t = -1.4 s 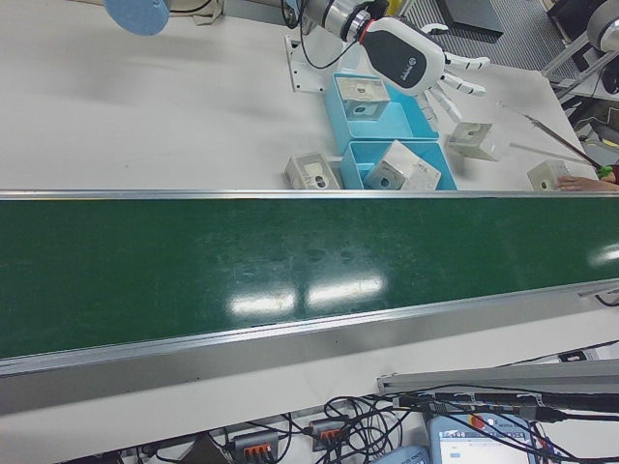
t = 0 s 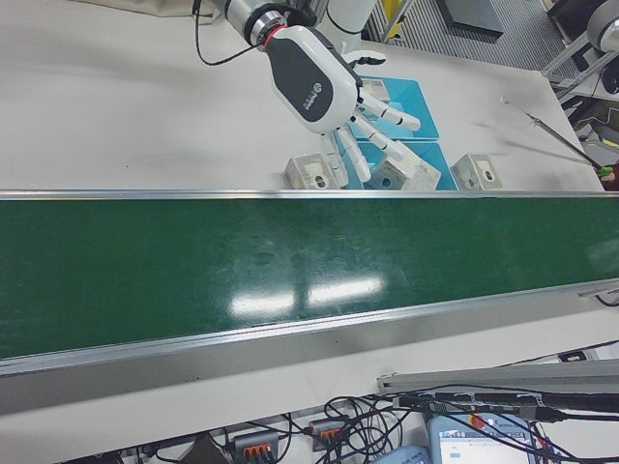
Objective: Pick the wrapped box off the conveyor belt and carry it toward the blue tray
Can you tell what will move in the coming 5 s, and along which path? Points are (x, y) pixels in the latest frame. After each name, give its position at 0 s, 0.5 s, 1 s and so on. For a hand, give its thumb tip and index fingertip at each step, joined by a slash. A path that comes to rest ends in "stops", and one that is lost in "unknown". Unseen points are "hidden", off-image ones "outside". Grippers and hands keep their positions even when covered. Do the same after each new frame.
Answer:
plastic-wrapped white box: hidden hidden hidden hidden (616, 241) (614, 241) (611, 241) (607, 240) (604, 239) (600, 238) (594, 237)
white box with holes: (477, 175) (477, 175) (477, 175) (476, 175) (475, 176) (532, 172) (587, 178) hidden hidden hidden hidden
white box with holes: (392, 169) (392, 169) (392, 169) (392, 169) (392, 169) (392, 169) (392, 169) (402, 159) (421, 141) (440, 123) hidden
metal grabber with green handle: (561, 141) (562, 142) (564, 143) (560, 146) (547, 155) (576, 147) (576, 137) (549, 134) (539, 129) (528, 124) (537, 119)
white robot hand: (385, 58)/(420, 126) (377, 57)/(408, 134) (369, 56)/(397, 143) (358, 69)/(373, 167) (339, 107)/(329, 219) (336, 130)/(317, 249) (341, 127)/(327, 245) (339, 119)/(328, 235) (334, 117)/(322, 234) (329, 115)/(316, 232) (336, 114)/(322, 237)
human hand: outside outside outside outside outside outside (609, 133)/(600, 143) (603, 133)/(592, 145) (591, 133)/(580, 148) (579, 133)/(567, 151) (591, 129)/(579, 144)

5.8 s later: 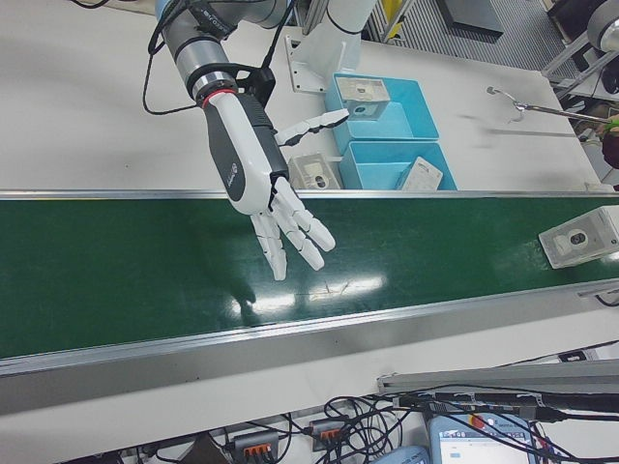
plastic-wrapped white box: (583, 237) (576, 237) (568, 238) (560, 238) (548, 239) (536, 239) (524, 240) (512, 241) (499, 242) (485, 242) (472, 243)
white box with label: (419, 179) (410, 177) (402, 176) (406, 174) (472, 169) (537, 164) (579, 164) (581, 172) (582, 181) (580, 178) (578, 174)
metal grabber with green handle: (555, 111) (542, 125) (528, 139) (522, 149) (546, 139) (571, 128) (580, 126) (565, 139) (549, 151) stops
white robot hand: (348, 113)/(333, 246) (349, 118)/(336, 246) (349, 122)/(339, 246) (349, 126)/(341, 248) (351, 129)/(341, 256) (353, 132)/(340, 264) (356, 140)/(345, 270) (362, 160)/(359, 273) (367, 179)/(373, 276) (381, 187)/(390, 283) (395, 195)/(408, 291)

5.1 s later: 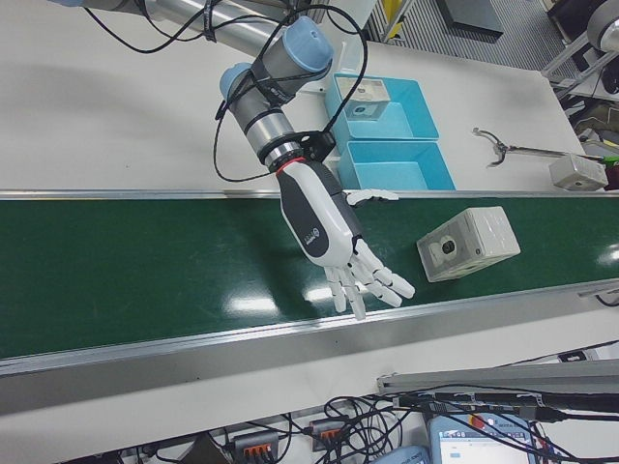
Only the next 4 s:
plastic-wrapped white box: (468, 243) (453, 243) (439, 243) (426, 241) (413, 240) (440, 187) (468, 133) (464, 121) (434, 143)
white robot hand: (399, 197)/(413, 293) (401, 199)/(417, 291) (406, 201)/(424, 286) (412, 204)/(432, 279) (419, 206)/(440, 272) (444, 154)/(466, 218) (469, 101)/(492, 163) (482, 70)/(510, 126) (484, 58)/(520, 103)

